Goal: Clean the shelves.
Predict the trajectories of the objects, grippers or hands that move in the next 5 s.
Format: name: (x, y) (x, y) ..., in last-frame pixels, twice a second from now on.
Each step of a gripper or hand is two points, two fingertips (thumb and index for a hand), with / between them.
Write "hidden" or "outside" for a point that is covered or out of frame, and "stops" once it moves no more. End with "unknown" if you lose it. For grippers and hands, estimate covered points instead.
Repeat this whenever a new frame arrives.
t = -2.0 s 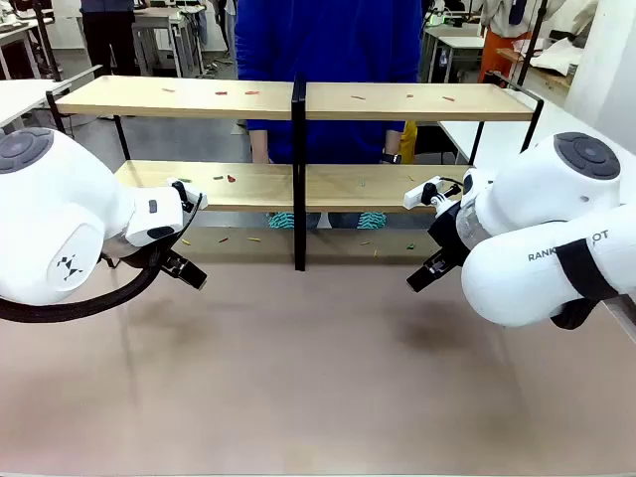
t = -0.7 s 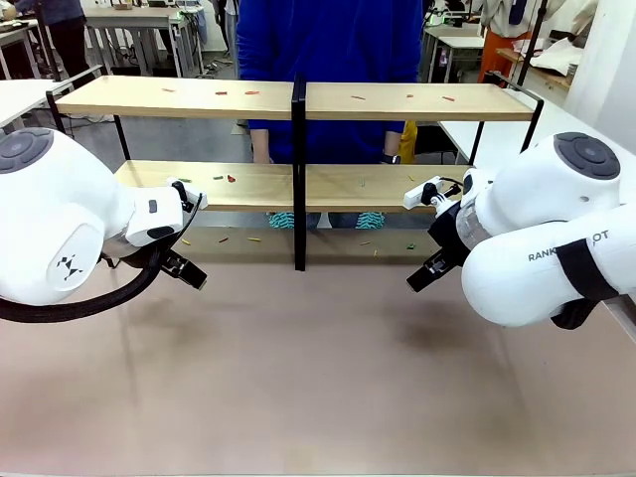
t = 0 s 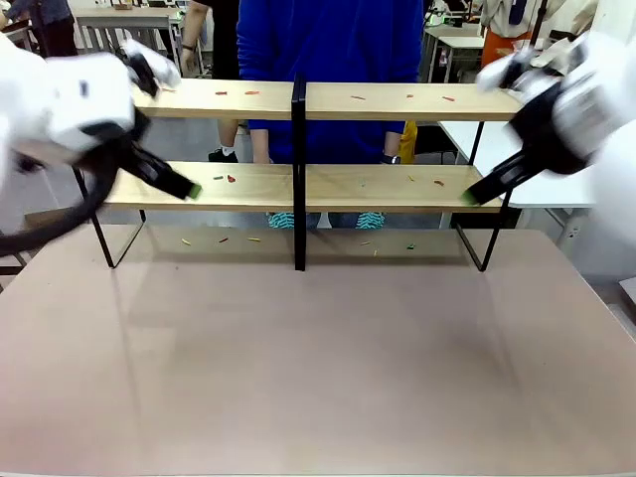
turquoise microfiber duster: (282, 217) (282, 217) (316, 153) (348, 18) (308, 4) (287, 2) (264, 7) (242, 14) (235, 22) stops
hand on the left: (277, 197)/(272, 207) (277, 197)/(272, 207) (308, 132)/(306, 151) (324, 2)/(349, 11) (297, 0)/(317, 0) (273, 0)/(288, 0) (264, 5)/(280, 7) (259, 11)/(277, 16) (257, 17)/(277, 23) stops
robot's left gripper: (195, 189)/(156, 159) (171, 153)/(129, 117) (73, 106)/(45, 98) outside (43, 42)/outside (53, 72)/(3, 68) (64, 101)/(7, 93) (69, 102)/(11, 91) (70, 92)/(11, 82) stops
robot's right gripper: (519, 166)/(475, 191) (578, 124)/(526, 152) outside/(611, 111) outside outside outside outside outside outside outside/(615, 35) (610, 68)/(553, 48)

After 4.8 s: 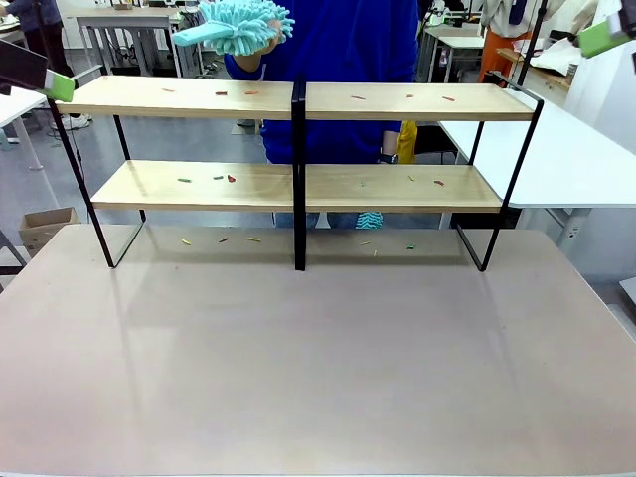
hand on the left: (258, 19)/(277, 24) (256, 12)/(274, 15) (253, 9)/(272, 11) stops
robot's left gripper: (71, 95)/(13, 85) (71, 96)/(13, 85) (71, 96)/(12, 85) (71, 96)/(12, 85) (71, 96)/(12, 85) (71, 96)/(12, 85) (71, 96)/(12, 85) (72, 97)/(14, 86) (81, 29)/(79, 61) outside/(91, 49) outside/(161, 48)
robot's right gripper: outside/(584, 44) (565, 54)/(504, 33) (558, 47)/(493, 28) (559, 47)/(493, 30) (572, 64)/(504, 48) (549, 99)/(486, 86) (541, 103)/(479, 90) stops

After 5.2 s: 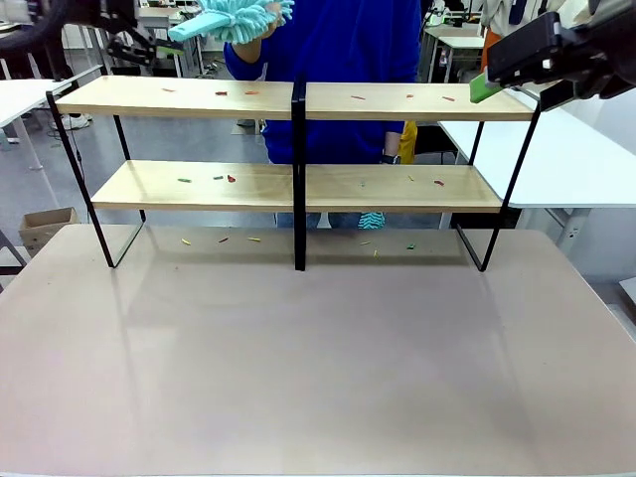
turquoise microfiber duster: (235, 19) (236, 22) (235, 23) (236, 18) (178, 11) hidden hidden hidden hidden hidden (154, 123)
turquoise microfiber duster: (373, 217) (373, 217) (373, 217) (378, 217) (390, 217) (398, 217) (382, 217) (360, 216) (336, 180) (303, 151) (268, 127)
hand on the left: (254, 7)/(273, 7) (254, 9)/(273, 11) (254, 10)/(272, 12) (260, 4)/(277, 4) (284, 129)/(281, 141) (277, 209)/(269, 216) (285, 215)/(279, 224) (300, 207)/(294, 221) (301, 158)/(295, 168) (284, 117)/(276, 126) (263, 80)/(253, 90)
hand on the right: (378, 198)/(383, 209) (378, 198)/(383, 209) (378, 198)/(383, 209) (383, 198)/(388, 209) (396, 200)/(402, 210) (396, 214)/(406, 222) (387, 215)/(396, 224) (378, 212)/(382, 224) (371, 191)/(375, 205) (374, 188)/(378, 202) (379, 191)/(383, 204)
robot's left gripper: outside/(186, 49) (218, 2)/(215, 54) (212, 8)/(210, 42) (218, 24)/(218, 33) (191, 17)/(190, 26) outside outside outside outside outside (9, 176)/(12, 177)

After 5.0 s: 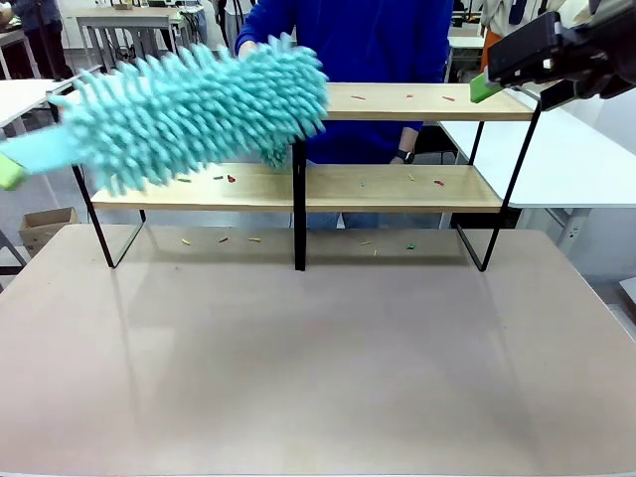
turquoise microfiber duster: (154, 123) (124, 67) hidden hidden hidden hidden hidden (147, 186) (187, 243) (264, 216) (336, 189)
turquoise microfiber duster: (268, 127) (264, 145) (233, 139) (151, 172) (112, 206) (171, 206) (230, 206) (278, 206) (279, 205) (281, 202) (274, 153)
small green clip: (184, 180) (184, 180) (184, 180) hidden (85, 317) stops
small teal clip: (218, 178) (218, 178) (218, 178) hidden (86, 311) stops
small red clip: (231, 179) (231, 179) (229, 179) hidden (137, 290) (137, 290) (137, 290) (137, 290) hidden (137, 290) (137, 290)
hand on the left: (263, 80)/(253, 90) (264, 101)/(255, 111) (230, 100)/(220, 111) (162, 123)/(148, 126) (139, 150)/(127, 150) (190, 163)/(180, 167) (241, 176)/(232, 183) (281, 188)/(274, 198) (278, 197)/(271, 206) (278, 197)/(271, 206) outside
hand on the right: (379, 191)/(383, 204) (385, 192)/(389, 204) (381, 192)/(385, 204) (381, 190)/(385, 203) (394, 185)/(397, 199) (395, 189)/(399, 202) (396, 193)/(400, 206) (396, 200)/(400, 212) (392, 218)/(397, 226) (392, 213)/(397, 222) (395, 204)/(399, 214)
robot's left gripper: (9, 176)/(12, 177) (7, 122)/(7, 125) outside outside outside outside outside (25, 252)/(28, 251) (66, 268)/(68, 266) (234, 238)/(229, 238) (315, 211)/(308, 212)

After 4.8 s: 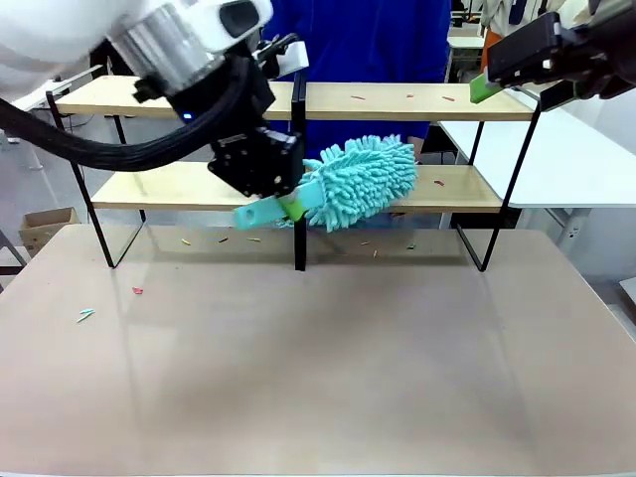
turquoise microfiber duster: (333, 189) (340, 189) (345, 189) (331, 183) (341, 181) (366, 183) (392, 188) (418, 195) (432, 220) (409, 231) (301, 184)
turquoise microfiber duster: (283, 199) (259, 84) (255, 14) hidden (182, 20) (102, 91) (54, 134) hidden (212, 207) (267, 213) (280, 211)
small salmon clip: hidden hidden hidden hidden hidden hidden (117, 336) (109, 350) stops
small blue clip: hidden hidden hidden (363, 183) hidden hidden hidden hidden (459, 285) stops
small yellow clip: hidden hidden (410, 178) (410, 178) (410, 178) (410, 178) (410, 178) hidden hidden (484, 297) (484, 297)
small magenta clip: (438, 183) (438, 183) (438, 183) (438, 183) (438, 183) (438, 183) (443, 184) (454, 185) hidden (496, 301) (496, 301)
hand on the left: outside outside (282, 35)/(270, 39) outside outside outside (63, 25)/(49, 27) (72, 25)/(58, 30) (203, 143)/(192, 151) (272, 206)/(265, 215) (281, 199)/(275, 206)
hand on the right: (393, 207)/(396, 216) (398, 200)/(402, 211) (400, 197)/(404, 209) (400, 201)/(403, 213) (399, 205)/(401, 216) (399, 201)/(403, 213) (398, 197)/(402, 209) (394, 194)/(397, 206) (391, 195)/(395, 207) (393, 201)/(397, 211) (398, 201)/(401, 211)
robot's left gripper: (297, 216)/(290, 216) (316, 219)/(308, 219) (328, 222)/(321, 223) (326, 215)/(318, 215) (342, 216)/(335, 217) (363, 217)/(356, 218) (395, 226)/(388, 227) (409, 231)/(402, 232) (408, 240)/(402, 241) (355, 251)/(351, 252) (321, 243)/(317, 243)

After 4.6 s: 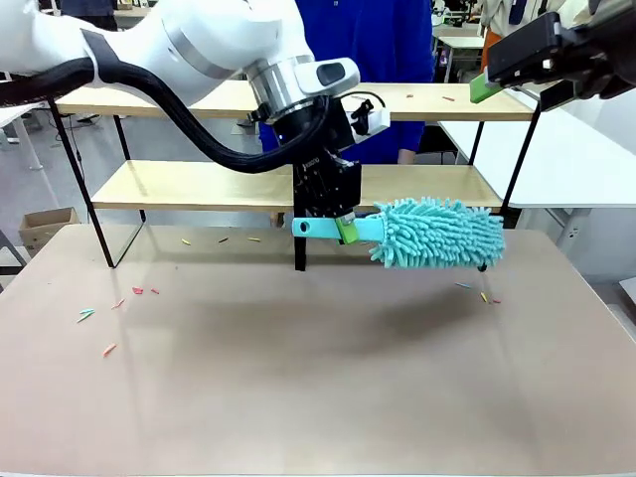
turquoise microfiber duster: (402, 233) (276, 172) (149, 111) (22, 50) hidden hidden hidden (84, 38) (145, 35) (221, 31) (296, 28)
turquoise microfiber duster: (280, 215) (281, 210) (281, 205) (281, 201) (207, 209) (156, 217) (163, 213) (170, 209) (203, 211) (242, 213) (282, 216)
small yellow clip: (186, 241) (186, 241) (186, 241) (186, 241) hidden hidden hidden (87, 259) stops
small dark red clip: (223, 240) (223, 240) (223, 240) (223, 240) hidden hidden hidden (95, 251) stops
small yellow clip: (254, 240) (254, 240) (254, 240) (254, 240) hidden hidden hidden (96, 247) stops
hand on the left: (281, 215)/(275, 224) (281, 195)/(275, 202) (281, 175)/(275, 181) (281, 155)/(274, 159) (237, 162)/(225, 163) (204, 167)/(192, 167) (211, 169)/(199, 169) (219, 171)/(207, 171) (239, 184)/(228, 186) (262, 198)/(253, 204) (284, 213)/(277, 222)
hand on the right: (394, 202)/(397, 212) (399, 200)/(402, 211) (403, 199)/(407, 210) (408, 198)/(412, 210) (403, 196)/(407, 208) (403, 196)/(407, 208) (402, 195)/(406, 207) (400, 194)/(404, 206) (400, 199)/(403, 210) (400, 205)/(403, 216) (400, 211)/(402, 222)
robot's left gripper: (353, 244)/(348, 244) (287, 247)/(285, 247) (110, 252)/(111, 250) outside outside outside outside outside (205, 75)/(202, 81) (202, 78)/(199, 84) (281, 51)/(275, 57)

